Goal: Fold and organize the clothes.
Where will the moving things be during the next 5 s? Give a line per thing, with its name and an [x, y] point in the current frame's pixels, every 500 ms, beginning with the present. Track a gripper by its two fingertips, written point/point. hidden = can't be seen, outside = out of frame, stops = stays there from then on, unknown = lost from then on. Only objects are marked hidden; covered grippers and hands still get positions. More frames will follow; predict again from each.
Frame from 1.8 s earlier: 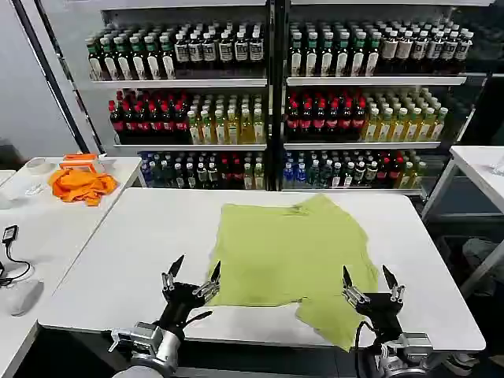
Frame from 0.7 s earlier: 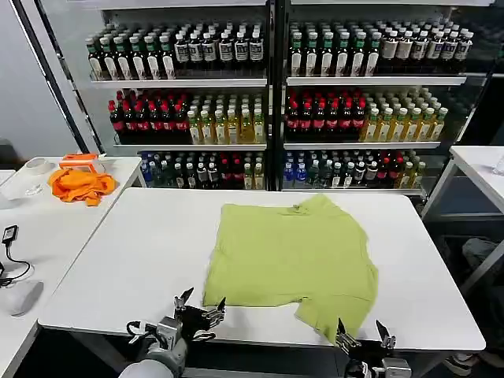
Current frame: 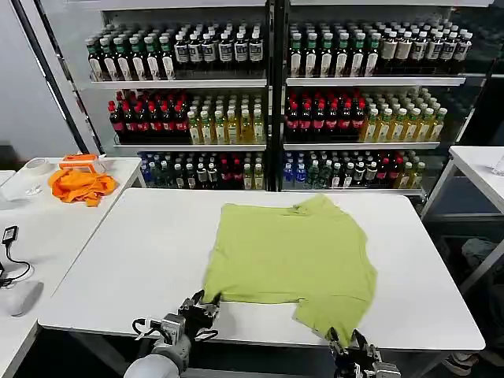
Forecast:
light green T-shirt: [293, 261] [291, 262] [290, 257] [289, 249] [288, 245] [287, 245] [287, 245] [287, 245] [288, 245] [290, 247] [290, 256]
robot's left gripper: [212, 301]/[213, 301] [214, 301]/[215, 301] [212, 283]/[212, 283] [213, 267]/[214, 268] [219, 255]/[220, 256] [219, 250]/[229, 252] [208, 249]/[232, 255] [215, 255]/[227, 258] [219, 261]/[221, 261] [216, 264]/[217, 265] [214, 270]/[214, 271]
robot's right gripper: [339, 331]/[339, 331] [339, 324]/[339, 324] [352, 294]/[352, 294] [352, 267]/[352, 267] [346, 252]/[346, 252] [330, 256]/[356, 253] [337, 259]/[364, 257] [348, 272]/[375, 272] [356, 278]/[356, 278] [359, 281]/[359, 281] [365, 288]/[365, 288]

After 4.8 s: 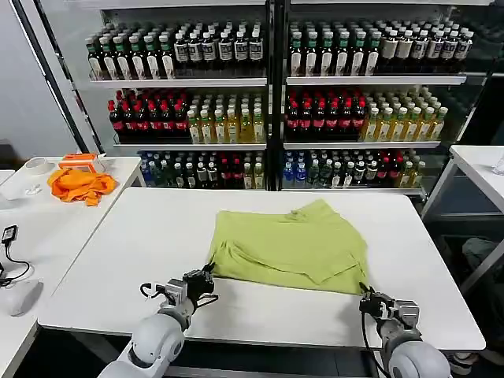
light green T-shirt: [291, 249] [290, 266] [290, 280] [290, 283] stops
robot's left gripper: [215, 266]/[215, 266] [213, 284]/[213, 284] [192, 297]/[220, 306] [179, 279]/[207, 287] [190, 254]/[215, 259] [201, 244]/[224, 248] [214, 245]/[215, 245] [219, 248]/[220, 248] [217, 243]/[217, 243] [217, 238]/[217, 238] [216, 249]/[216, 249]
robot's right gripper: [362, 283]/[362, 283] [368, 299]/[368, 299] [358, 310]/[388, 307] [359, 279]/[389, 276] [338, 239]/[364, 237] [320, 228]/[343, 226] [313, 227]/[324, 226] [316, 230]/[316, 230] [317, 228]/[317, 228] [328, 218]/[328, 218] [344, 231]/[344, 231]

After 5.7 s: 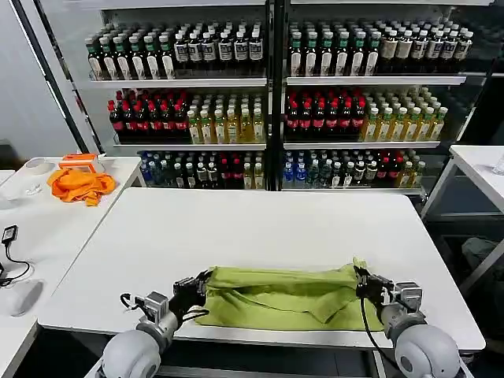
light green T-shirt: [288, 298] [288, 300] [288, 300] [291, 300] [262, 297] [229, 292] [219, 285] [234, 286] [240, 288] stops
robot's left gripper: [200, 269]/[224, 278] [196, 273]/[221, 282] [214, 289]/[216, 289] [219, 295]/[220, 295] [208, 292]/[209, 292] [146, 269]/[147, 269] [164, 246]/[165, 246] [216, 249]/[216, 248] [242, 263]/[261, 258] [247, 267]/[266, 262] [205, 272]/[225, 267]
robot's right gripper: [339, 270]/[366, 268] [334, 278]/[362, 275] [336, 282]/[364, 279] [336, 284]/[364, 281] [336, 280]/[364, 277] [338, 276]/[366, 273] [339, 277]/[367, 274] [337, 278]/[365, 274] [337, 278]/[365, 275] stops

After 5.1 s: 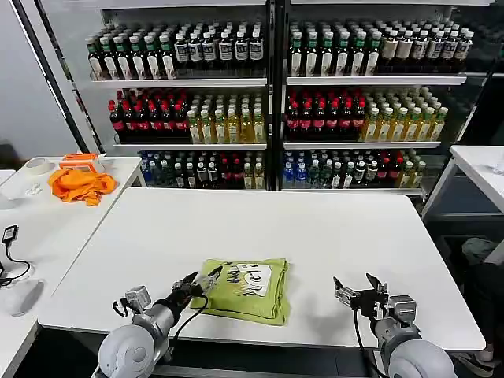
light green T-shirt: [242, 291] [242, 291] [243, 291] [242, 288] [202, 275] [115, 245] [149, 260] [186, 267] [210, 271] [216, 273] [216, 273]
robot's left gripper: [201, 274]/[222, 269] [205, 280]/[225, 275] [218, 276]/[219, 275] [216, 267]/[217, 266] [177, 252]/[178, 252] [113, 222]/[113, 222] [167, 249]/[168, 249] [220, 259]/[220, 259] [246, 260]/[272, 269] [229, 266]/[255, 268] [191, 273]/[216, 271]
robot's right gripper: [333, 276]/[361, 273] [336, 276]/[364, 273] [336, 277]/[364, 274] [337, 277]/[366, 274] [338, 273]/[366, 271] [333, 272]/[361, 271] [341, 276]/[369, 274] [347, 277]/[376, 276] [340, 272]/[368, 270] [303, 264]/[329, 264] [248, 264]/[272, 265]

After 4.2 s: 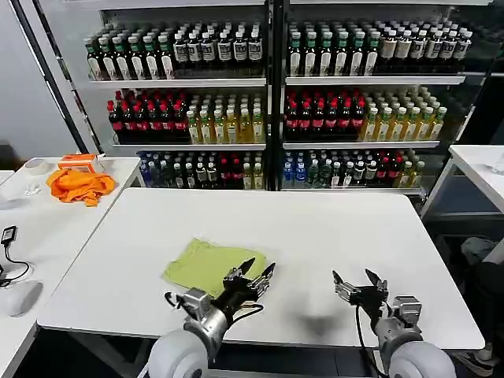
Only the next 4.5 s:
light green T-shirt: [216, 273] [216, 273] [215, 273] [217, 272] [237, 264] [264, 253] [271, 251] stops
robot's left gripper: [252, 262]/[278, 269] [210, 268]/[235, 268] [187, 276]/[212, 272] [184, 277]/[209, 273] [191, 277]/[216, 273] [201, 276]/[226, 274] [201, 272]/[227, 271] [193, 264]/[220, 265] [189, 257]/[216, 259] [188, 254]/[216, 257]
robot's right gripper: [332, 270]/[360, 268] [278, 262]/[302, 263] [250, 264]/[251, 264] [247, 260]/[247, 260] [269, 246]/[269, 246] [290, 235]/[312, 228] [315, 225]/[339, 217] [329, 253]/[357, 247] [340, 269]/[370, 264] [349, 276]/[380, 272]

